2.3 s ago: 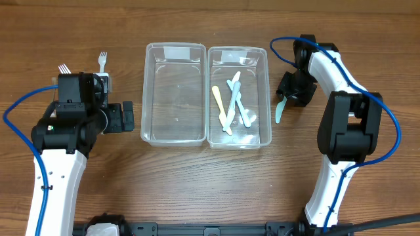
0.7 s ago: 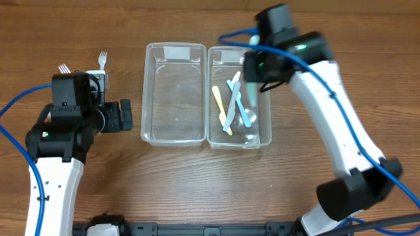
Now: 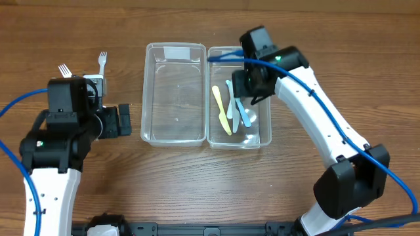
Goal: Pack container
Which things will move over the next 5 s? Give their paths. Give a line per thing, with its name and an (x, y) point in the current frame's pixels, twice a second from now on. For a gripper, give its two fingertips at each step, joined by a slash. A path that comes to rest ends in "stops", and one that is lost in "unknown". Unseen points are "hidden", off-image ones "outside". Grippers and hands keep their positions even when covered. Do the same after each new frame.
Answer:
silver metal fork: hidden hidden (75, 111) (75, 111) (75, 111) (75, 111) (75, 111) (71, 109) (65, 96) (97, 92) (144, 89)
robot's left gripper: (87, 116)/(126, 114) (56, 110)/(102, 104) (28, 112)/(68, 94) (47, 111)/(79, 97) (62, 122)/(91, 110) (65, 124)/(90, 114) (74, 119)/(78, 117) (76, 118)/(77, 118) (55, 94)/(55, 94) (98, 92)/(99, 92) (146, 81)/(146, 81)
robot's right gripper: (236, 90)/(253, 88) (304, 42)/(339, 54) (321, 66)/(351, 83) (317, 69)/(347, 86) stops

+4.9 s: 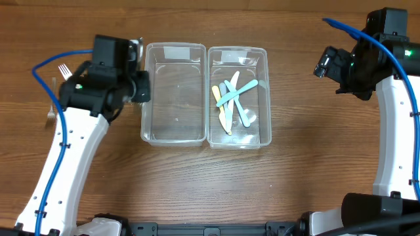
silver metal fork: (138, 88) (169, 90) hidden (163, 100) stops
dark metal fork: hidden (98, 97) (98, 97) (98, 97) (98, 97) (98, 97) (98, 97) (98, 97) (101, 96) (103, 94) (103, 84)
robot's left gripper: (137, 84)/(137, 84) (173, 91)/(173, 91) (160, 93)/(186, 95) (87, 52)/(128, 42) (77, 79)/(110, 64) (93, 95)/(121, 81) (95, 106)/(120, 91) (97, 107)/(116, 96) (103, 103)/(109, 99) (106, 102)/(106, 102) (105, 106)/(106, 106)

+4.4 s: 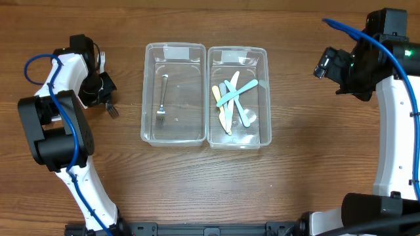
dark metal fork: (103, 96) (103, 86) (116, 78) (169, 81) (173, 97) stops
robot's left gripper: (105, 102)/(107, 101) (106, 105)/(106, 105) (118, 72)/(118, 72) (171, 87)/(171, 87) (162, 86)/(179, 86) (58, 39)/(91, 26) (78, 60)/(105, 49) (95, 61)/(120, 52) (95, 62)/(120, 54) (94, 63)/(113, 58) (100, 61)/(105, 60)

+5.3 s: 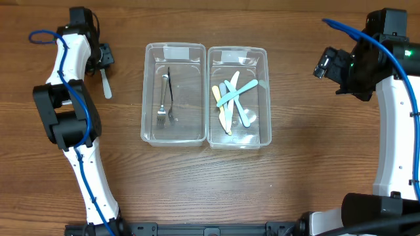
pale blue plastic fork: (104, 77) (113, 68) (151, 94) (182, 115) stops
robot's left gripper: (100, 67)/(105, 65) (110, 34)/(117, 33) (177, 82)/(182, 83) (167, 80)/(184, 82) (22, 60)/(51, 43) (43, 100)/(64, 83) (60, 100)/(81, 85) (69, 87)/(91, 74) (68, 92)/(90, 79) (74, 88)/(84, 83) (78, 88)/(81, 86)

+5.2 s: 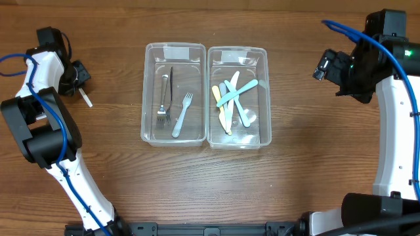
white plastic fork: (77, 85) (76, 87) (110, 78) (148, 73) (168, 91) (174, 95) (176, 96) stops
robot's left gripper: (79, 87)/(80, 87) (79, 90)/(80, 90) (80, 64)/(81, 64) (154, 63)/(154, 63) (167, 90)/(172, 89) (134, 70)/(162, 67) (2, 96)/(33, 75) (34, 116)/(61, 102) (34, 118)/(61, 106) (39, 108)/(66, 102) (47, 107)/(60, 105)

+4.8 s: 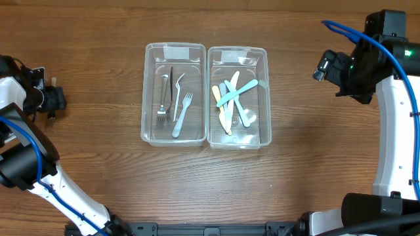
slim metal fork: (52, 103) (52, 103) (53, 103) (51, 99) (96, 79) (129, 84) (155, 97) (175, 106) stops
robot's left gripper: (42, 108)/(65, 104) (52, 107)/(56, 106) (54, 106)/(54, 106) (54, 106)/(55, 106) (85, 66)/(85, 66) (177, 84)/(178, 84) (169, 99)/(186, 102) (124, 43)/(166, 48) (87, 35)/(131, 36) (59, 88)/(109, 85) (64, 145)/(110, 141)
robot's right gripper: (316, 74)/(347, 89) (316, 74)/(347, 89) (316, 74)/(347, 89) (316, 73)/(347, 88) (316, 72)/(347, 87) (316, 72)/(347, 87) (316, 72)/(347, 87) (308, 38)/(343, 44) (294, 37)/(330, 39) (299, 66)/(335, 70) (296, 118)/(334, 120)

